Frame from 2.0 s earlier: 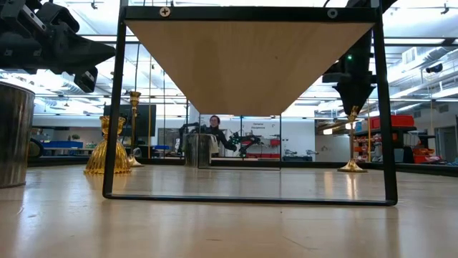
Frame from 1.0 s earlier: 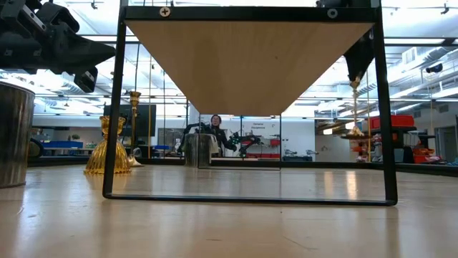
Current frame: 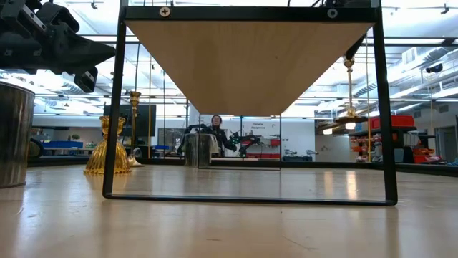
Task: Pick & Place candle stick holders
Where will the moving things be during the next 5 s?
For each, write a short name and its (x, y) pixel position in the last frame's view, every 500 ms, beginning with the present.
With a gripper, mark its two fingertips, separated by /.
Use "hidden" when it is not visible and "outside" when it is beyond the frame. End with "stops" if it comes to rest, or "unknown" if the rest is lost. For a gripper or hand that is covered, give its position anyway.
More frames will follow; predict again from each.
slender gold candlestick holder: (350, 90) (348, 82) (352, 80) (310, 47) (285, 37) (273, 37) (267, 35) (268, 34) (271, 34) (266, 34) (262, 34)
robot's right gripper: (348, 61)/(348, 63) (348, 48)/(343, 52) (350, 42)/(346, 47) (310, 13)/(308, 20) (293, 19)/(291, 25) (278, 8)/(276, 14) (273, 12)/(270, 18) (277, 14)/(274, 19) (282, 7)/(278, 13) (271, 1)/(268, 7) (265, 2)/(263, 9)

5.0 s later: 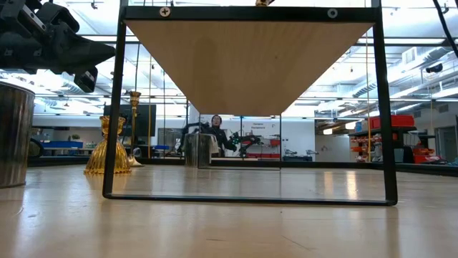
robot's right gripper: (265, 2)/(263, 9) (262, 9)/(260, 15) (265, 20)/(264, 24) (265, 23)/(264, 27) (261, 26)/(260, 31) (259, 24)/(258, 30) (258, 23)/(258, 31) (279, 6)/(275, 18) outside/(289, 17) outside/(307, 20) outside/(317, 12)

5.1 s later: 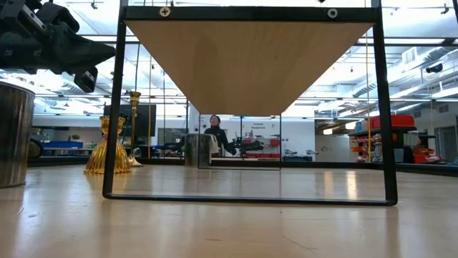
robot's right gripper: outside/(321, 3) outside outside outside outside outside outside outside outside outside outside

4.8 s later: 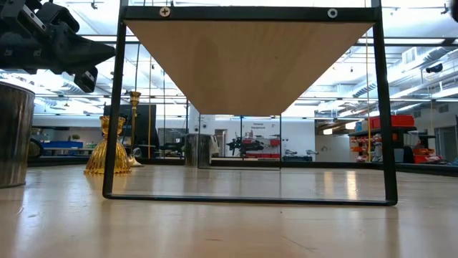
slender gold candlestick holder: hidden hidden hidden hidden hidden (275, 7) (273, 14) (276, 27) (277, 36) stops
robot's right gripper: outside outside outside outside outside outside outside outside/(274, 3) (273, 4)/(273, 13) (271, 8)/(272, 16) (270, 8)/(271, 16)

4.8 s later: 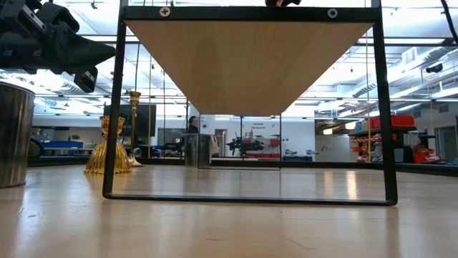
robot's right gripper: (271, 8)/(271, 17) (270, 13)/(271, 21) (269, 15)/(270, 23) (269, 18)/(270, 25) (270, 17)/(271, 25) stops

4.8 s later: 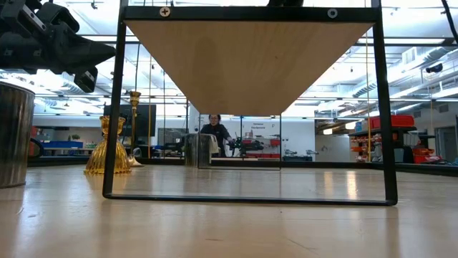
robot's right gripper: (271, 15)/(272, 23) (266, 17)/(267, 24) (268, 20)/(270, 28) (264, 18)/(266, 26) (262, 11)/(263, 20) outside/(258, 2) outside outside/(298, 4) (315, 36)/(315, 38) (316, 54)/(316, 54) (313, 70)/(313, 70)

